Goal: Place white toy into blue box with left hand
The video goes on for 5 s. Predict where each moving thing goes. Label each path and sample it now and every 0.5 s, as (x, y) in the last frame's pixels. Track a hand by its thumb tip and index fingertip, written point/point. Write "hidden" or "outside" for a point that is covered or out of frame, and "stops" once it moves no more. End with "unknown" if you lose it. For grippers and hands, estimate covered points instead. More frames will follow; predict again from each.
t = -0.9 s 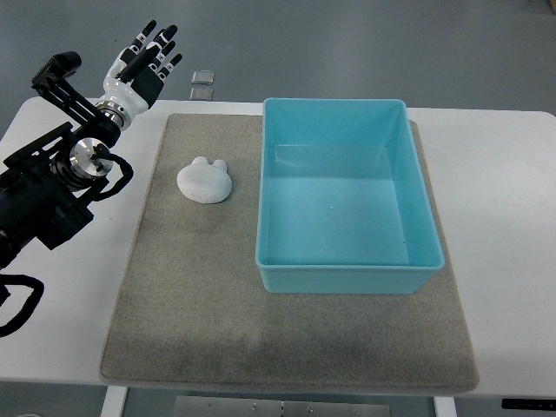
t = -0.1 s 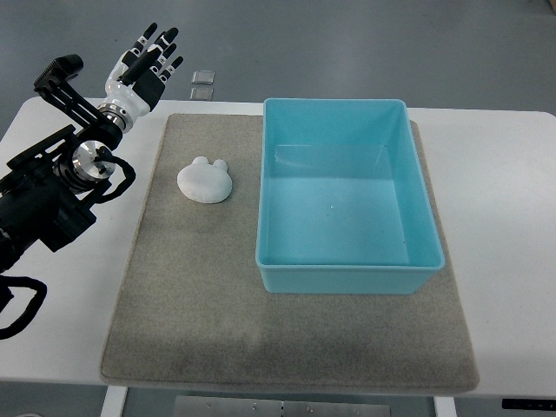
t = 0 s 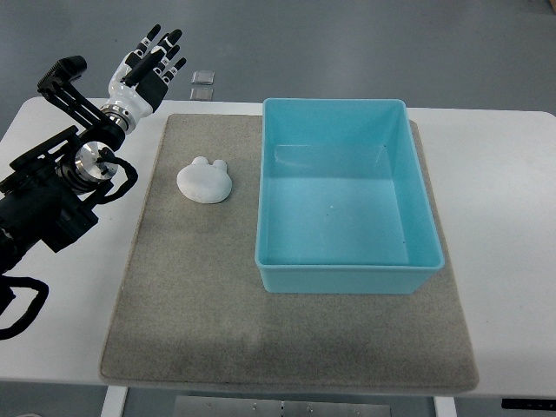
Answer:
white bunny plush toy: (204, 181) (204, 181) (204, 181) (204, 181) (204, 181) (204, 181) (204, 181) (201, 182) (202, 152) (236, 120) (285, 129)
black and white robot hand: (179, 31)/(158, 26) (200, 49)/(177, 30) (217, 81)/(199, 41) (214, 132)/(218, 74) (199, 174)/(226, 114) (189, 201)/(229, 147) (192, 206)/(229, 161) (199, 193)/(217, 165) (203, 158)/(215, 134) (238, 127)/(250, 101) (285, 138)/(300, 110)

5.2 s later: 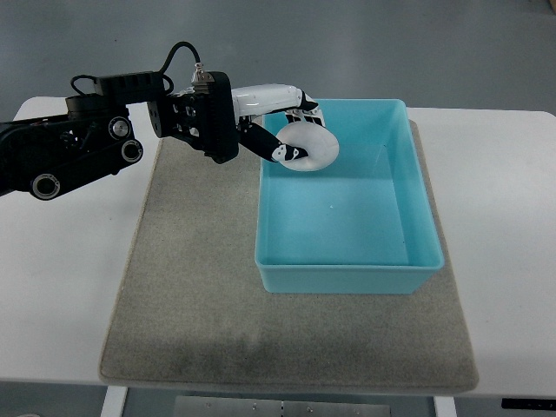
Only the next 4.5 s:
white bunny plush toy: (307, 145) (318, 169) (326, 206) (321, 202) stops
black and white robot hand: (307, 154)/(324, 126) (316, 182)/(339, 152) (311, 193)/(349, 144) (292, 174)/(331, 101) (251, 90)/(258, 20) (191, 24)/(166, 0) (155, 0)/(134, 0) (160, 0)/(143, 1) (173, 0)/(157, 2) (179, 0)/(164, 1)

